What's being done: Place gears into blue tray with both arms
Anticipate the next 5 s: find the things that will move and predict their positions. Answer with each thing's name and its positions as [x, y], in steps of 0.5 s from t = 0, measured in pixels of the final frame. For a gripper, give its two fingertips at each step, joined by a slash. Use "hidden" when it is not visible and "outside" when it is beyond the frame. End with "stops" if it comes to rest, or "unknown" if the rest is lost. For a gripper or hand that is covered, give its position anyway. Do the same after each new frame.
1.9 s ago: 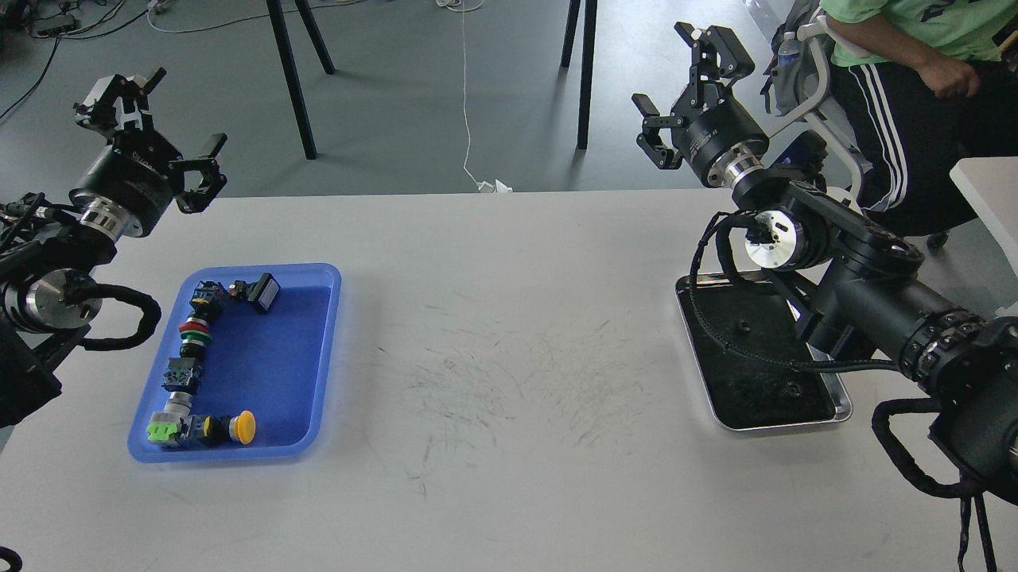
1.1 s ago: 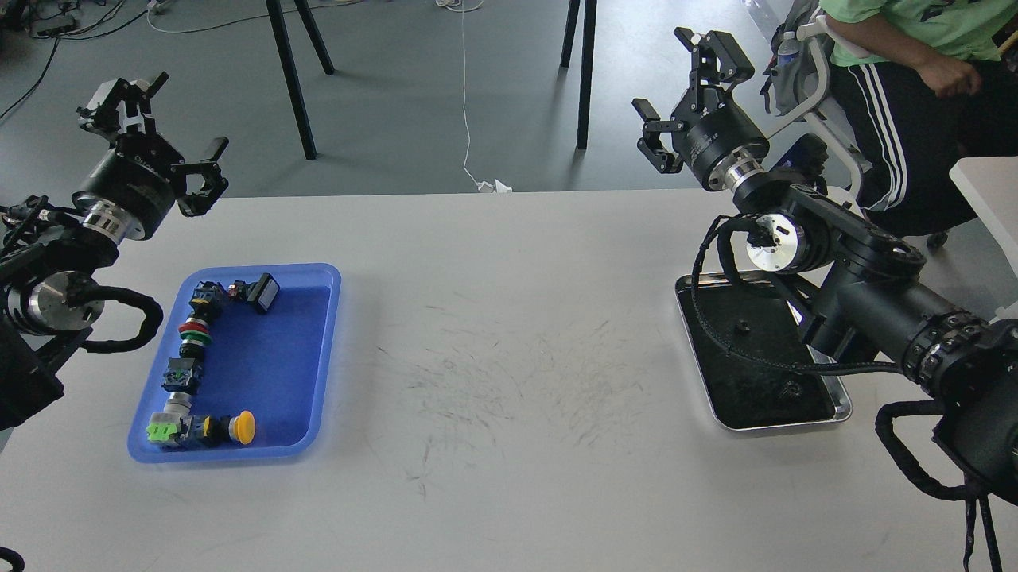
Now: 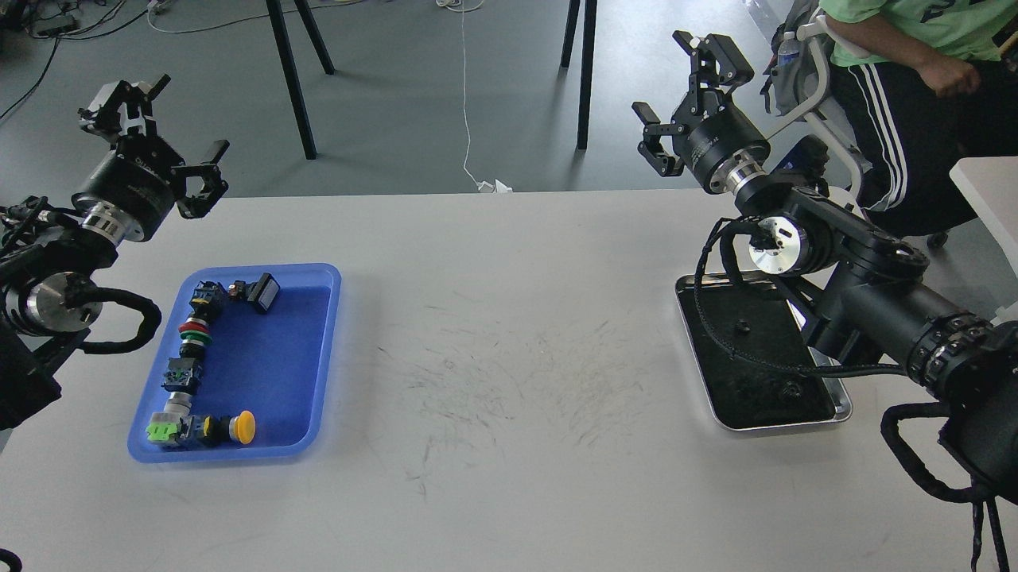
robot's right gripper: [680, 37]/[642, 101] [675, 51]/[651, 118] [657, 115]/[670, 173] [695, 159]/[729, 196] [716, 248]/[764, 238] [765, 318]/[811, 291] [747, 336]/[790, 309] [743, 335]/[782, 308] [741, 337]/[777, 312] [751, 335]/[781, 314] [738, 336]/[767, 314]

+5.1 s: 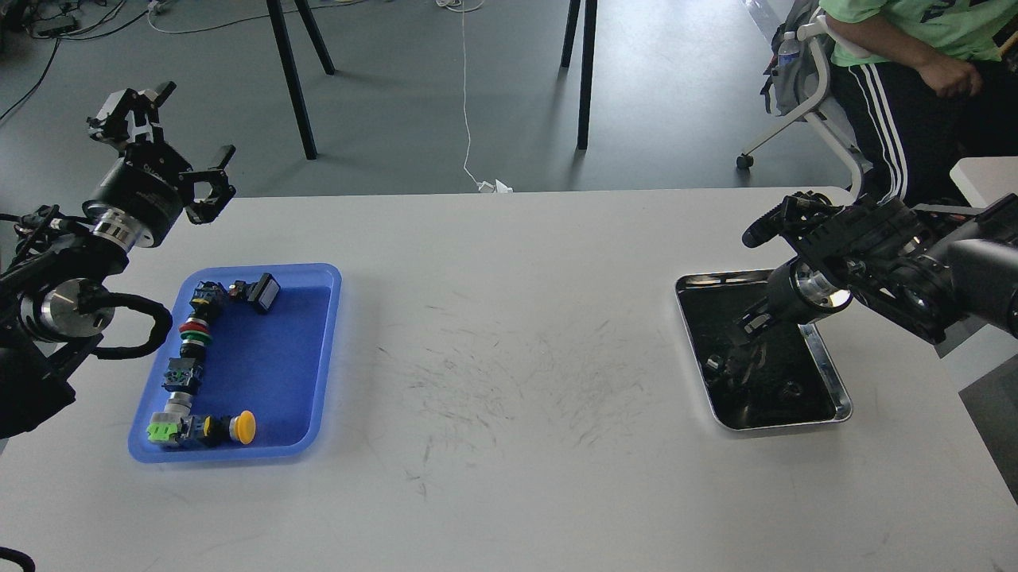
small black gear: [741, 327] [741, 327] [741, 327] [741, 327] [740, 327] [725, 318] [658, 278] [521, 246] [488, 267] [460, 311] [457, 347]
robot's left gripper: [168, 90]/[226, 147] [169, 91]/[227, 147] [169, 92]/[226, 148] [169, 92]/[227, 149] [169, 92]/[227, 149] [164, 91]/[221, 148] [152, 89]/[210, 147] [134, 92]/[193, 150] [135, 95]/[195, 152] [128, 92]/[189, 150] [61, 70]/[130, 130]
robot's right gripper: [733, 337]/[761, 316] [735, 340]/[760, 320] [739, 341]/[759, 326] [742, 339]/[758, 326] [740, 334]/[750, 326] [735, 321]/[739, 317] [662, 260]/[664, 258] [516, 244]/[517, 243] [488, 272]/[489, 272] [454, 313]/[455, 313] [451, 370]/[453, 368]

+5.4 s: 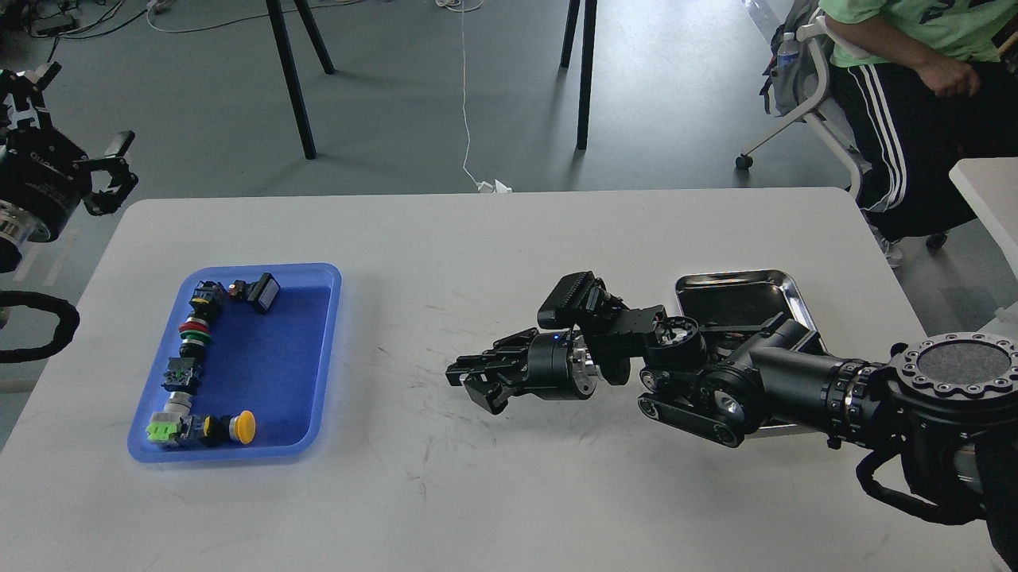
robot's left gripper: [53, 72]/[123, 132] [43, 71]/[116, 131] [28, 81]/[104, 138] [115, 116]/[177, 172] [90, 136]/[165, 180] [146, 181]/[209, 226] [26, 128]/[118, 166] [130, 131]/[200, 186] [166, 137]/[224, 198] [185, 94]/[225, 165] [336, 138]/[343, 205]
robot's right gripper: [451, 382]/[461, 369] [447, 385]/[464, 365] [434, 355]/[460, 329] [435, 207]/[472, 204] [502, 70]/[531, 98] [520, 43]/[545, 77] [525, 47]/[548, 82] [528, 47]/[551, 82] [537, 46]/[558, 81] [557, 37]/[575, 83] [618, 46]/[617, 101]

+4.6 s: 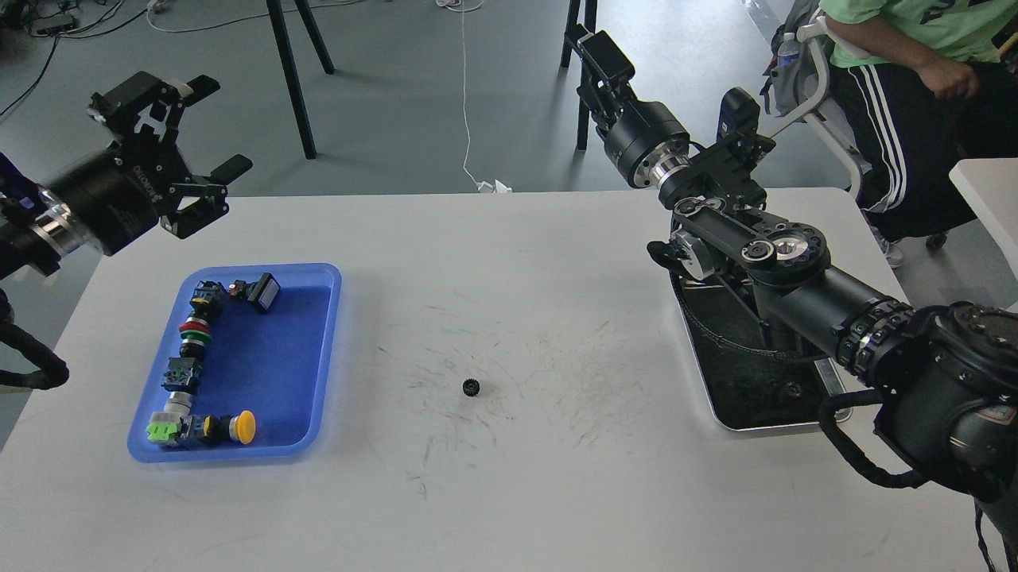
robot's left gripper: [204, 85]/[238, 158] [372, 150]/[370, 215] [442, 163]/[423, 215] [456, 178]/[418, 204] [460, 285]/[416, 279] [487, 350]/[445, 322] [513, 375]/[479, 328] [505, 394]/[474, 352] [497, 399]/[471, 360] [471, 423]/[449, 382] [482, 396]/[461, 354]
robot's right gripper: [570, 34]/[581, 85] [639, 47]/[636, 102] [667, 50]/[662, 104] [681, 47]/[673, 103] [743, 70]/[719, 126] [808, 83]/[772, 138] [802, 104]/[767, 158] [801, 108]/[758, 161] [805, 119]/[763, 171] [805, 121]/[763, 173] [805, 127]/[763, 179]

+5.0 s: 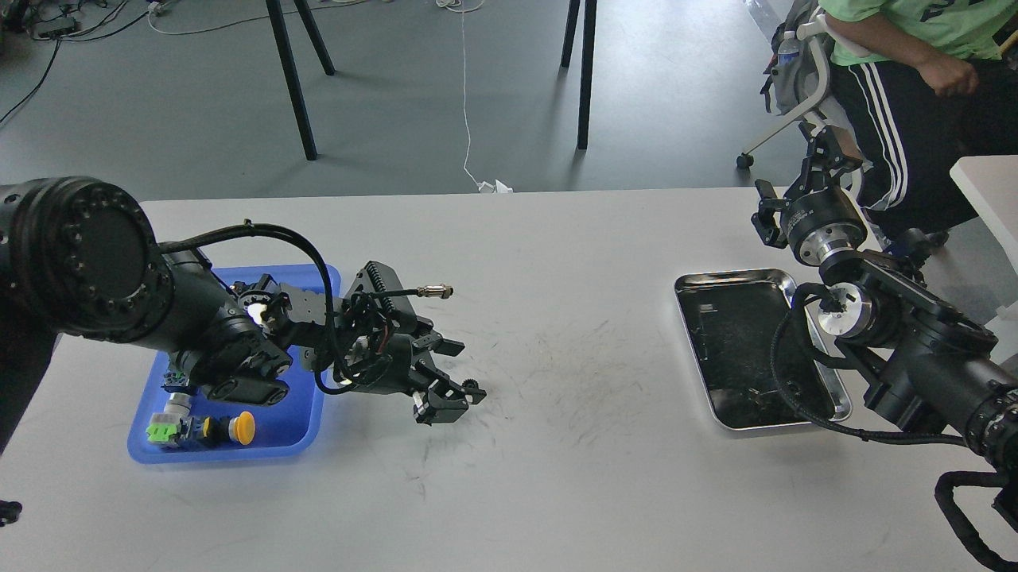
small black gear: [471, 388] [471, 388] [471, 388] [471, 388] [471, 388] [471, 387] [470, 384] [463, 370] [421, 341] [312, 306] [261, 337]
robot's left gripper: [482, 396]/[461, 353] [479, 405]/[463, 360] [479, 396]/[464, 354] [475, 406]/[462, 373] [476, 399]/[467, 374] [475, 392]/[467, 371] [472, 391]/[467, 377] [473, 383]/[470, 375] [430, 325]/[426, 318] [308, 295]/[303, 289] [268, 341]/[261, 335]

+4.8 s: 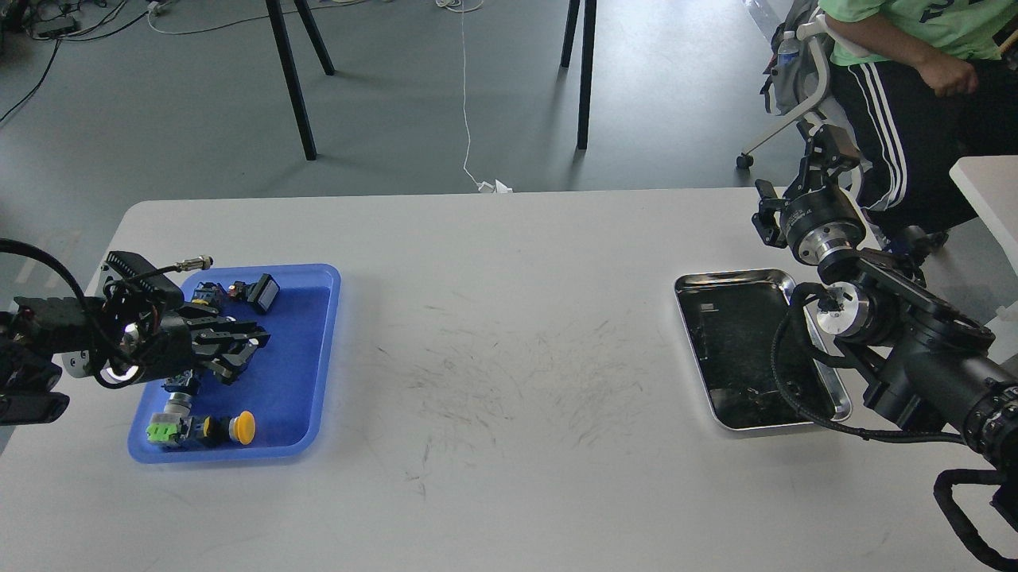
robot's left gripper: [265, 332]/[258, 327] [268, 338]/[247, 323] [261, 321]/[231, 304] [257, 169]/[226, 175] [217, 100]/[190, 135] [242, 125]/[228, 175] [215, 90]/[235, 155] [251, 99]/[278, 162] [261, 121]/[284, 181] [261, 129]/[284, 189] [257, 130]/[281, 190]
robot's right gripper: [803, 127]/[764, 179] [804, 125]/[765, 178] [802, 123]/[762, 176] [716, 71]/[698, 134] [637, 134]/[660, 178] [668, 229]/[713, 219] [688, 263]/[727, 222] [726, 298]/[750, 240] [787, 365]/[795, 308] [826, 406]/[832, 350] [806, 399]/[810, 345]

